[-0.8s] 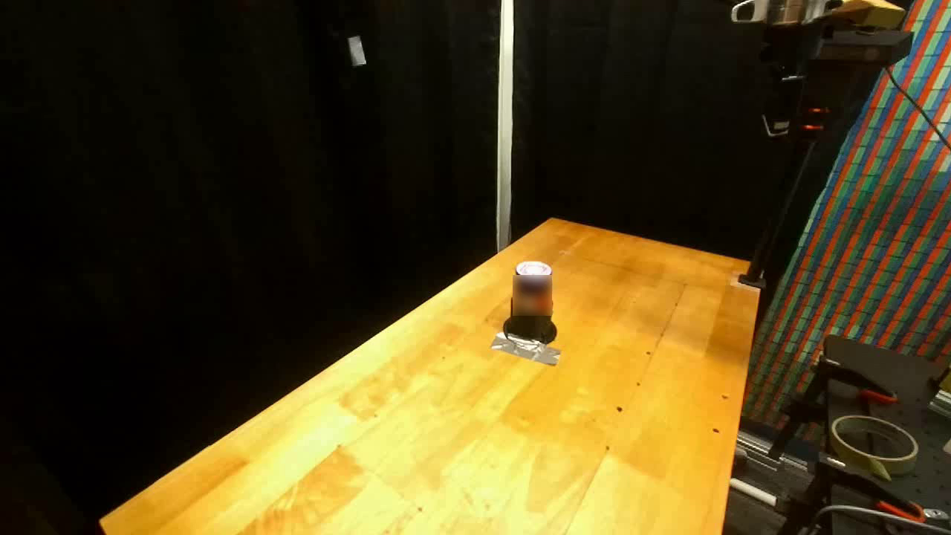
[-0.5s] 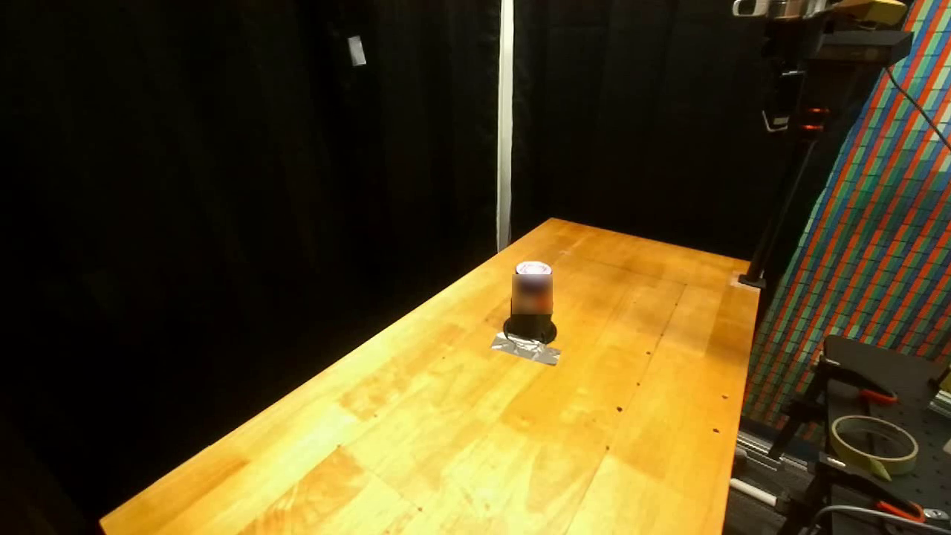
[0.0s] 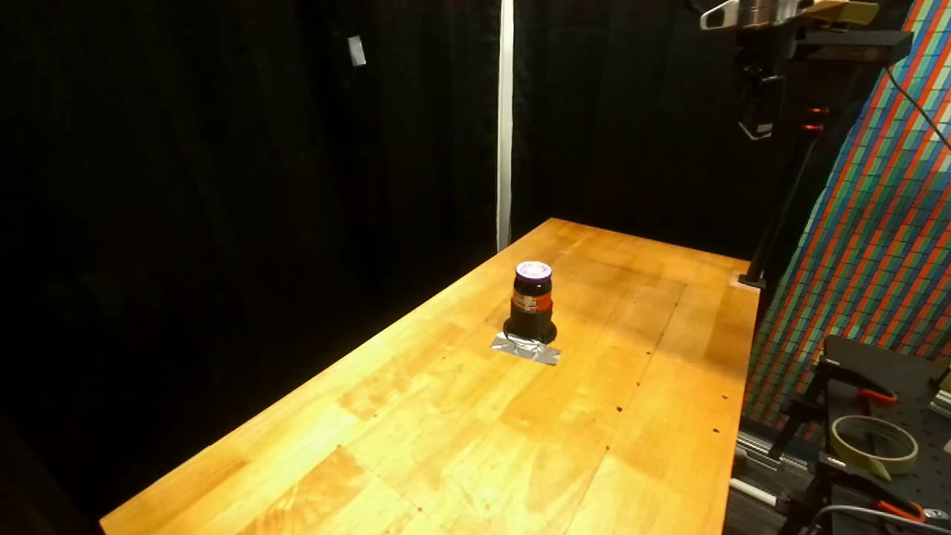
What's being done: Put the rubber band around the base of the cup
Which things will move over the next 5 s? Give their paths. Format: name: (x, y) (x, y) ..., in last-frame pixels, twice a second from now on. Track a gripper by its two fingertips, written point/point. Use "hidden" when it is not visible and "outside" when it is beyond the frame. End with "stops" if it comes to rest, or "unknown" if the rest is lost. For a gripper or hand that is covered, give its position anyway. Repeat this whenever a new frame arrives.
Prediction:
thin rubber band: (752, 132) (653, 159) (577, 193) (536, 224) (522, 251) (522, 259) (524, 265) (526, 271) (533, 273) (539, 276) (541, 278)
gripper: (746, 127)/(758, 144) (653, 153)/(659, 168) (584, 186)/(575, 205) (544, 215)/(531, 234) (530, 243)/(517, 262) (525, 257)/(513, 274) (530, 265)/(517, 282) (537, 266)/(524, 282) (547, 265)/(534, 281) (554, 266)/(542, 282) (562, 269)/(551, 285)

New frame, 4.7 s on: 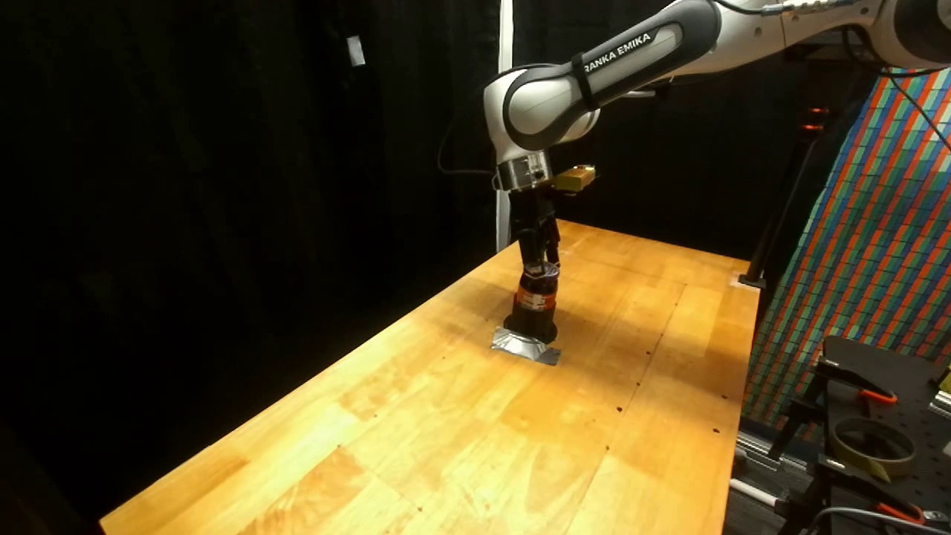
gripper: (556, 267)/(545, 283) (567, 271)/(556, 287) (568, 280)/(561, 293) (571, 291)/(570, 294) (563, 289)/(562, 291) (559, 286)/(559, 289) (559, 282)/(558, 284) (561, 275)/(560, 277) (563, 282)/(562, 284) (562, 272)/(562, 274) (565, 271)/(565, 273)

